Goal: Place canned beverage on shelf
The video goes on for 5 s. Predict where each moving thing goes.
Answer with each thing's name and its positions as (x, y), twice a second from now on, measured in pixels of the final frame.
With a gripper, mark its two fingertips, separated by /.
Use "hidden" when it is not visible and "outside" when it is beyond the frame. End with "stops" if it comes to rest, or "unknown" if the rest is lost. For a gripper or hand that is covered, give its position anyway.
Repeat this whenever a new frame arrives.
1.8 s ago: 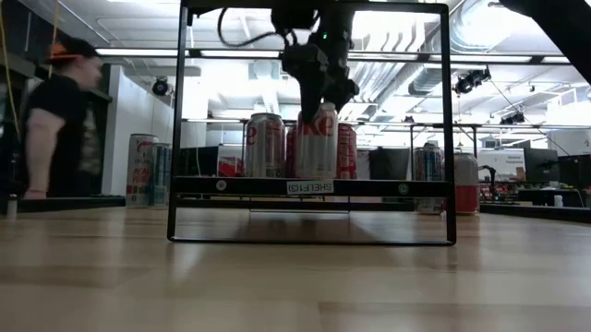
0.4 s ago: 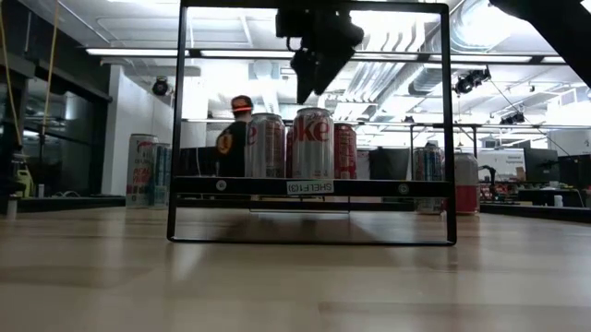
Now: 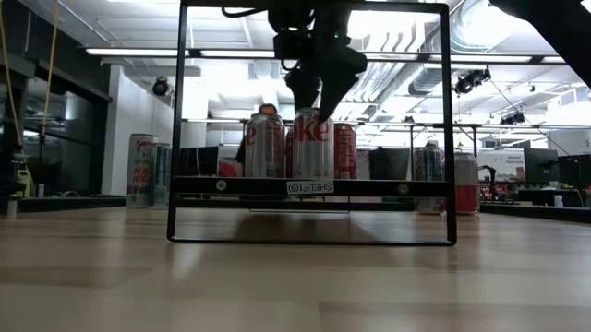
silver Diet Coke can: (313, 150) (313, 150) (310, 151) (309, 151) (307, 151) (305, 151) (303, 152) stops
robot's right gripper: (321, 122)/(299, 125) (320, 127)/(304, 128) (310, 126)/(316, 129) (303, 126)/(320, 128) (304, 126)/(317, 128) (301, 126)/(315, 128) (298, 123)/(309, 128) (301, 120)/(312, 123) (346, 73)/(349, 85) (382, 48)/(394, 71) (397, 14)/(406, 45)

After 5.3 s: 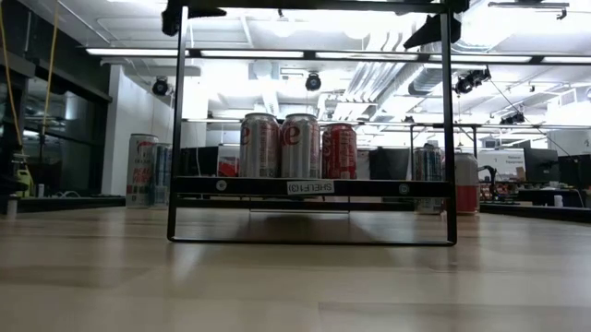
silver Diet Coke can: hidden hidden hidden hidden hidden hidden hidden (223, 2) (252, 70) (274, 114) (280, 119)
robot's left gripper: (226, 13)/outside outside outside outside outside outside outside outside (239, 66)/(242, 58) (275, 110)/(275, 107) (272, 111)/(277, 105)
robot's right gripper: (395, 20)/(402, 49) (383, 47)/(390, 70) (374, 58)/(389, 83) (373, 66)/(388, 88) (376, 68)/(388, 88) (379, 70)/(391, 90) (379, 70)/(391, 90) (381, 71)/(392, 90) (383, 73)/(396, 92) stops

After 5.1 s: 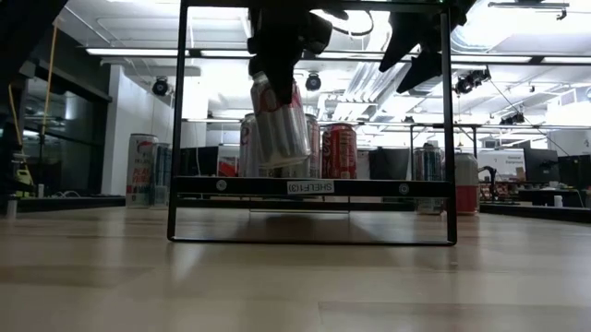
silver Diet Coke can: (281, 119) (285, 130) (288, 138) (291, 139) (293, 141) stops
robot's left gripper: (274, 110)/(280, 104) (276, 116)/(284, 109) (282, 129)/(291, 123) (283, 129)/(291, 124) (281, 131)/(292, 125) (285, 66)/(295, 47) outside (212, 10)/outside (207, 8)/outside (206, 10)/outside (208, 15)/outside
robot's right gripper: (381, 73)/(397, 93) (380, 68)/(396, 90) (379, 67)/(395, 90) (374, 64)/(391, 87) (374, 63)/(390, 86) (365, 55)/(382, 80) outside/(346, 31) outside/(325, 29) (285, 39)/(294, 65) (300, 86)/(281, 93) (312, 113)/(283, 115)

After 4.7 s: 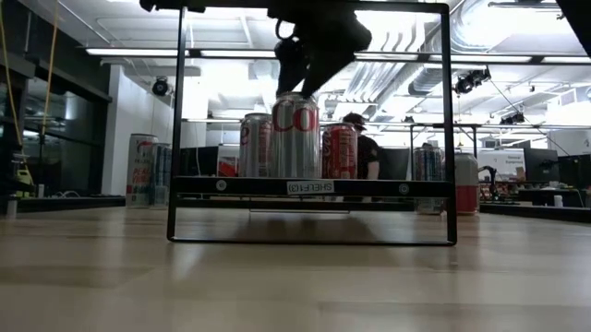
silver Diet Coke can: (295, 142) (295, 142) (303, 141) (332, 133) (355, 128) (351, 137) (348, 147) (345, 152) stops
robot's right gripper: (305, 98)/(281, 101) (311, 121)/(282, 122) (312, 125)/(302, 129) (345, 129)/(354, 128) (347, 110)/(365, 110) (341, 127)/(365, 128) (333, 135)/(360, 136) (334, 136)/(360, 136) (333, 136)/(359, 136) (331, 136)/(360, 136) (332, 128)/(360, 128)

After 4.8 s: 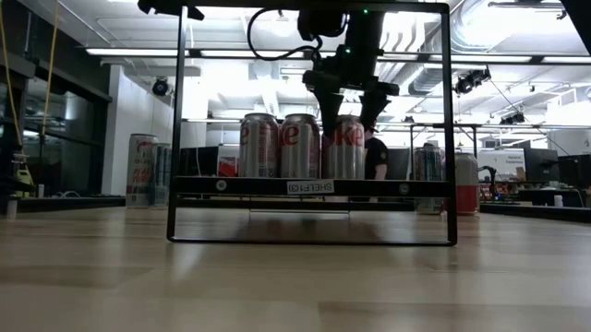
robot's right gripper: (329, 135)/(361, 136) (340, 101)/(351, 102) (342, 90)/(339, 92) (353, 113)/(334, 113) (357, 126)/(334, 126) (352, 132)/(332, 131) (344, 131)/(344, 131) (330, 128)/(343, 131) stops

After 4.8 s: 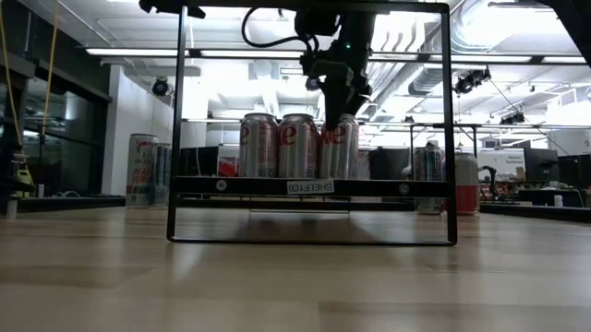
robot's left gripper: (206, 16)/outside (206, 16)/outside (206, 16)/outside (209, 13)/outside (215, 9)/outside outside outside outside (183, 70)/(206, 61) (167, 126)/(174, 132) (170, 144)/(162, 147)
robot's right gripper: (331, 129)/(342, 131) (331, 129)/(342, 131) (331, 127)/(344, 130) (356, 69)/(363, 87) (379, 22)/(380, 52) outside/(371, 7) outside/(370, 1) outside/(370, 4) outside/(365, 15) outside/(351, 38) outside/(351, 39)

